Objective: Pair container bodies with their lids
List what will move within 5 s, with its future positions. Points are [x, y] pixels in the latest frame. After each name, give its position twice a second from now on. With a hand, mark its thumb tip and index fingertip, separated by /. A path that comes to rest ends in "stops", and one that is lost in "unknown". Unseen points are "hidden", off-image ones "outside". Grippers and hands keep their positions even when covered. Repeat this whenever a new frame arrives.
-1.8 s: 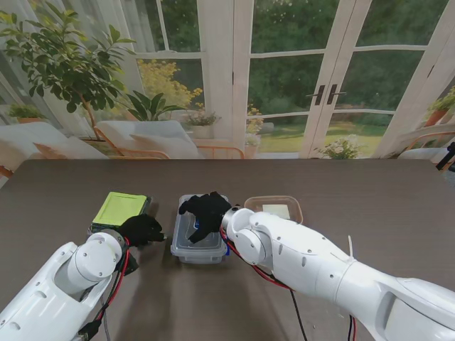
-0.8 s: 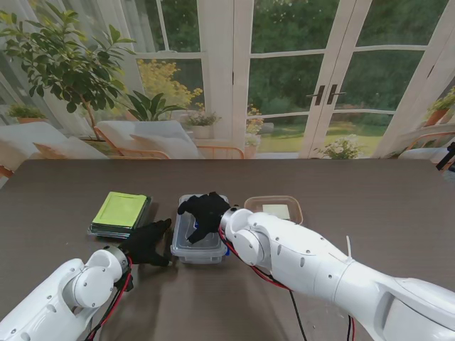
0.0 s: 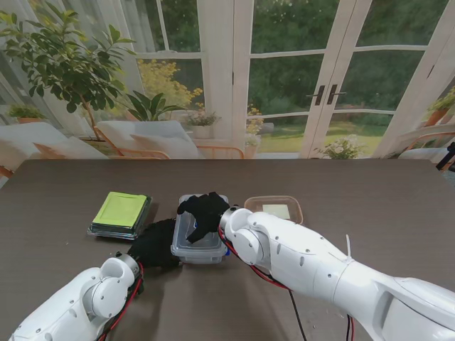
left hand: [181, 264]/[178, 221] [180, 264]/[178, 218] [176, 261]/[175, 216] [172, 257]/[173, 214] [175, 259]/[175, 214] [176, 259]/[174, 211] [174, 257]/[170, 210] [173, 255]/[165, 208] [171, 253]/[161, 206] [169, 251]/[161, 206] [168, 249]/[168, 209]

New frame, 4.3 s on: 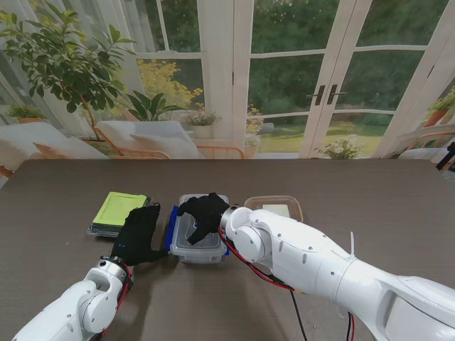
left hand: [170, 252]/[159, 205] [169, 250]/[165, 208] [167, 247]/[172, 211] [167, 242]/[177, 210] [167, 232]/[172, 206] [171, 216]/[169, 203] [178, 201]/[174, 199] [182, 198]/[176, 200] [185, 199]/[177, 201] [187, 203]/[177, 202] [185, 200]/[177, 208]
right hand: [188, 242]/[178, 215] [187, 243]/[177, 215] [187, 243]/[177, 215] [187, 243]/[177, 215] [187, 243]/[177, 215] [190, 242]/[182, 214] [196, 239]/[189, 211] [202, 236]/[195, 207] stops

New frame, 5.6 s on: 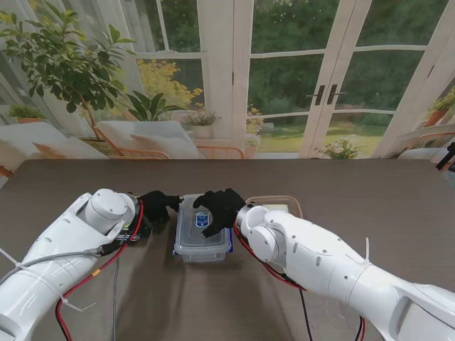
left hand: [182, 198]/[178, 210] [181, 201]/[177, 211] [180, 202]/[176, 211] [181, 200]/[177, 210] [181, 197]/[177, 209] [179, 193]/[174, 215] [182, 194]/[175, 216] [185, 194]/[175, 217] [187, 193]/[176, 215] [190, 190]/[178, 213] [193, 190]/[179, 210]
right hand: [203, 235]/[194, 207] [202, 238]/[193, 209] [201, 240]/[193, 210] [201, 241]/[193, 210] [201, 241]/[193, 210] [200, 242]/[192, 210] [199, 241]/[191, 211] [197, 241]/[189, 211] [195, 241]/[186, 212] stops

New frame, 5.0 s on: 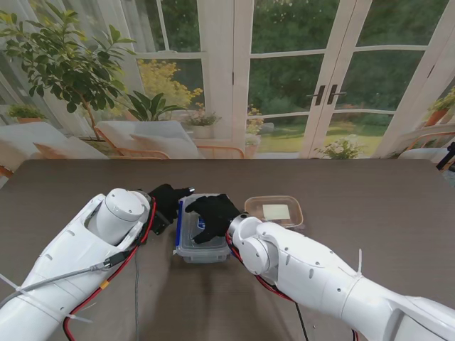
clear container with blue latches: [203, 229] [203, 229] [203, 229] [203, 229] [203, 229] [194, 230] [184, 231] [180, 232] stops
left hand: [193, 190]/[179, 210] [195, 183]/[179, 204] [192, 202]/[173, 222] [189, 209]/[168, 228] [190, 214]/[167, 233] [183, 213]/[161, 232] [176, 210]/[153, 229] [177, 208]/[157, 218] [181, 207]/[168, 202] [179, 223]/[177, 208] [177, 232]/[181, 211]
right hand: [193, 242]/[186, 211] [200, 234]/[193, 202] [223, 229]/[225, 206] [225, 238]/[230, 220] [223, 246]/[230, 227] [210, 256]/[219, 232] [199, 264]/[206, 237] [199, 261]/[206, 235] [204, 251]/[210, 229] [209, 235]/[215, 222] [211, 226]/[216, 218]

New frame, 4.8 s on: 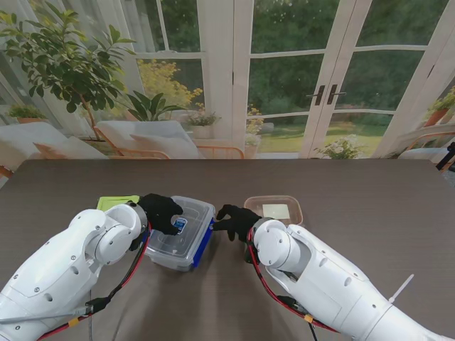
right hand: [212, 227]/[217, 218] [209, 225]/[216, 217] [207, 222]/[215, 215] [208, 223]/[216, 217] [208, 224]/[217, 218] [208, 229]/[218, 225] [206, 228]/[216, 225] [203, 227]/[215, 224] [203, 225]/[215, 223] [205, 224]/[216, 225] [209, 221]/[217, 227]

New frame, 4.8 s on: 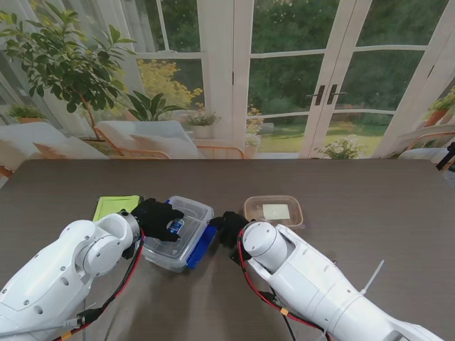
right hand: [209, 222]/[217, 227] [208, 220]/[216, 226] [204, 221]/[215, 228] [203, 220]/[215, 229] [202, 220]/[213, 229] [201, 221]/[210, 231] [198, 226]/[210, 235] [195, 228]/[210, 235] [192, 225]/[209, 233] [191, 226]/[207, 234] [191, 226]/[205, 234]

